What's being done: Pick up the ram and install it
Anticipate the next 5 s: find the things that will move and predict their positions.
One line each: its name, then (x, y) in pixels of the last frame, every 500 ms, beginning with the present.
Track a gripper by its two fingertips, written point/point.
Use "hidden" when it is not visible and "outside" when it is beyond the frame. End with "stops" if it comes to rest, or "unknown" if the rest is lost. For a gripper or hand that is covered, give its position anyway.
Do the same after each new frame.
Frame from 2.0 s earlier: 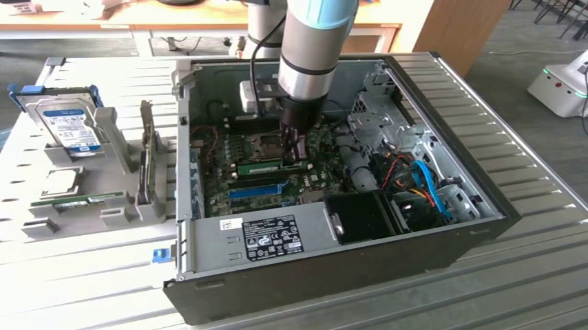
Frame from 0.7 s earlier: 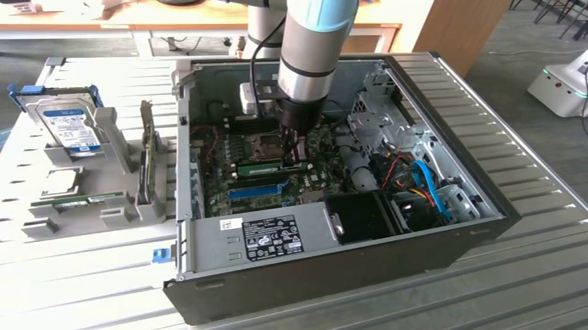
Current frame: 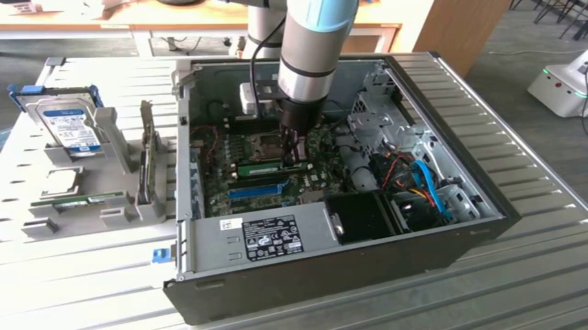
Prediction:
black robot gripper: (288, 168)/(288, 163) (288, 168)/(288, 163) (289, 168)/(288, 161) (289, 166)/(288, 159) (289, 164)/(288, 156) (290, 161)/(289, 153) (290, 157)/(289, 148) (291, 152)/(290, 144) (292, 147)/(291, 138) (293, 140)/(292, 131) (294, 134)/(293, 124)

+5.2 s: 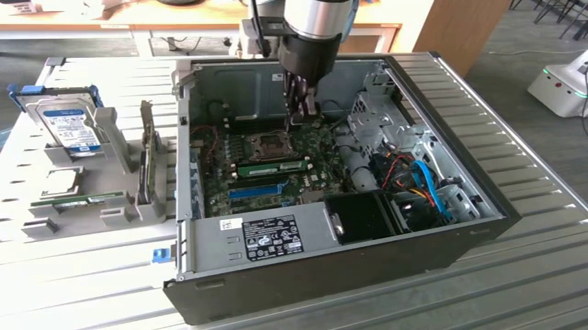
black robot gripper: (294, 131)/(293, 122) (295, 127)/(294, 118) (295, 123)/(294, 114) (296, 119)/(295, 110) (297, 114)/(296, 105) stops

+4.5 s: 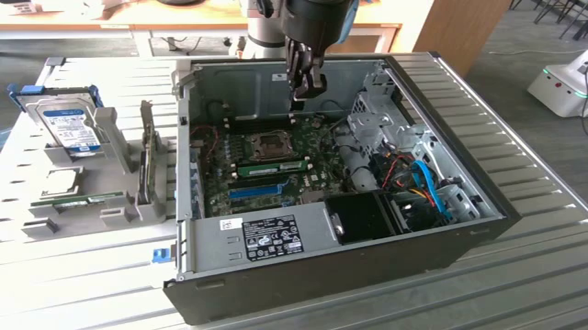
black robot gripper: (297, 110)/(296, 101) (298, 110)/(297, 100) (298, 109)/(297, 100) (301, 109)/(300, 100) (306, 109)/(305, 100) (309, 109)/(308, 100) (312, 109)/(311, 100) (315, 108)/(315, 99) stops

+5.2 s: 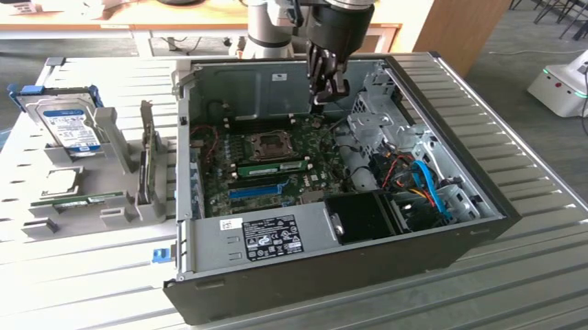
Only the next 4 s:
black robot gripper: (317, 113)/(316, 104) (316, 116)/(315, 107) (316, 119)/(315, 110) (315, 122)/(314, 113) (315, 125)/(314, 116) (314, 127)/(313, 118) (314, 130)/(313, 121) (313, 132)/(312, 123) (313, 135)/(312, 126)

